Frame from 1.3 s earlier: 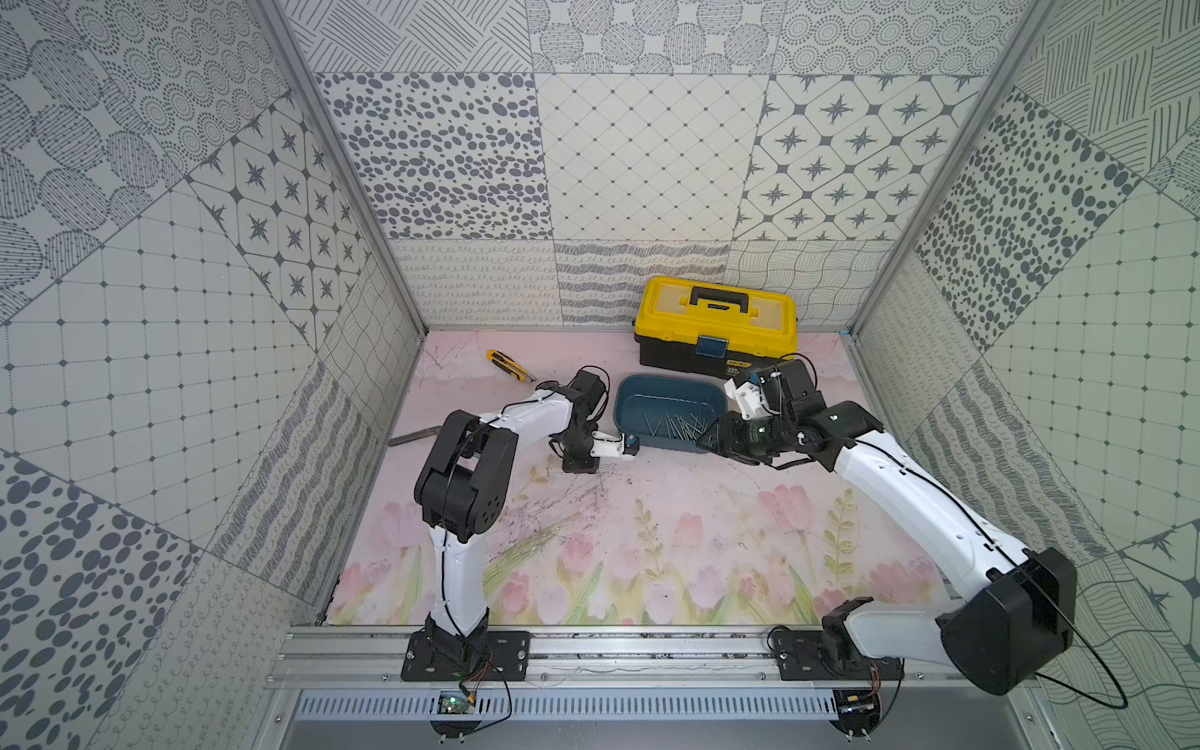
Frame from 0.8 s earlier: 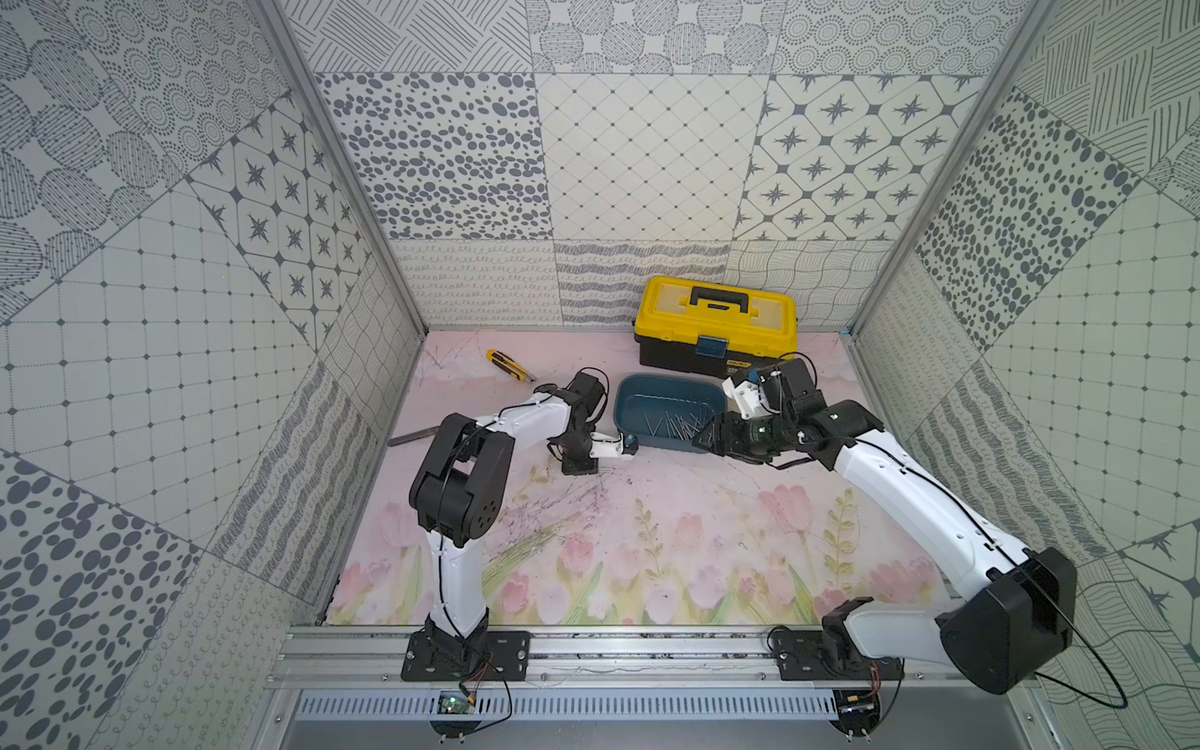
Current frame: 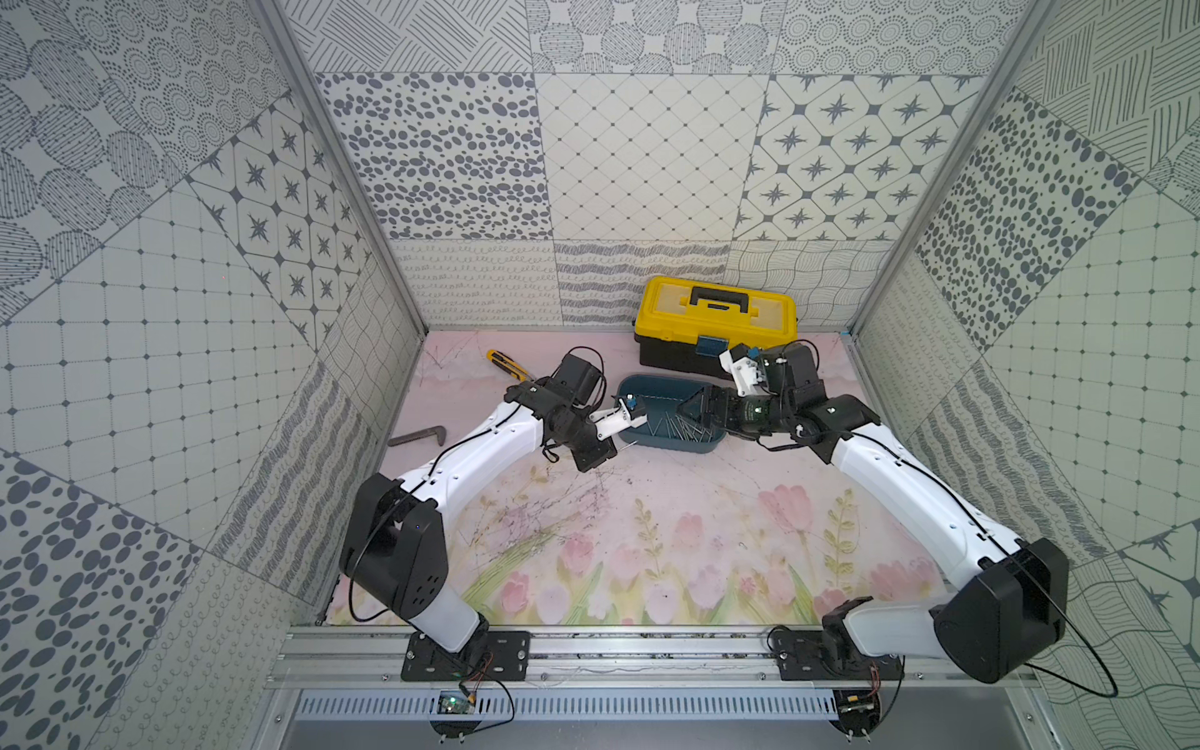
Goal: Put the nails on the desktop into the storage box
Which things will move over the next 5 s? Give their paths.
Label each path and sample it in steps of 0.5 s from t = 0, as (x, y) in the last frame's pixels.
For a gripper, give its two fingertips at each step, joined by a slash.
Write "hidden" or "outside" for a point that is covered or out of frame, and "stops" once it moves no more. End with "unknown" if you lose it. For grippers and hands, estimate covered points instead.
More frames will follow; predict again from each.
silver nail: (609, 467) (643, 420) (651, 399) (652, 402) (654, 404) (663, 406) (674, 406) (684, 408) (689, 415) stops
left gripper: (602, 465)/(607, 461) (636, 437)/(637, 433) (651, 420)/(651, 416) (653, 420)/(653, 415) (656, 420)/(656, 415) (632, 436)/(638, 420) (602, 455)/(615, 427) (576, 474)/(595, 438) (571, 493)/(587, 460) (572, 490)/(583, 458) (576, 481)/(581, 449)
right gripper: (688, 424)/(681, 405) (690, 405)/(684, 384) (664, 403)/(662, 386) (657, 401)/(656, 390) (650, 398)/(650, 393) (659, 398)/(658, 394) (671, 399)/(669, 395) (683, 401)/(680, 397) (692, 409)/(687, 404) (695, 417)/(689, 408) (696, 424)/(689, 412)

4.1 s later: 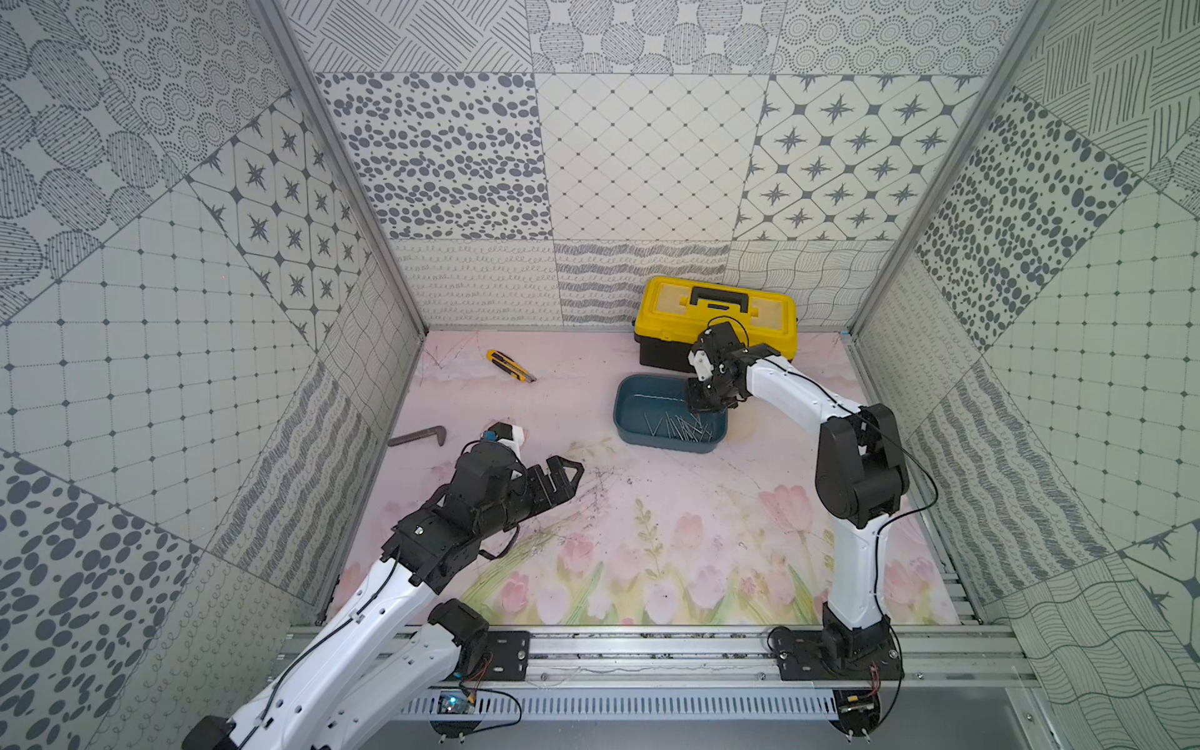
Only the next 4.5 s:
left gripper: (570, 497)/(585, 465) (573, 488)/(583, 456) (576, 479)/(580, 448) (579, 471)/(578, 439) (569, 479)/(567, 443) (554, 485)/(551, 448) (537, 478)/(532, 442) (533, 472)/(528, 439) (537, 472)/(534, 440) (540, 471)/(538, 439)
right gripper: (694, 411)/(688, 405) (695, 418)/(689, 409) (696, 426)/(689, 412) (698, 433)/(690, 416) (747, 452)/(742, 419) (769, 464)/(770, 428) (771, 460)/(776, 426) (768, 453)/(773, 420) stops

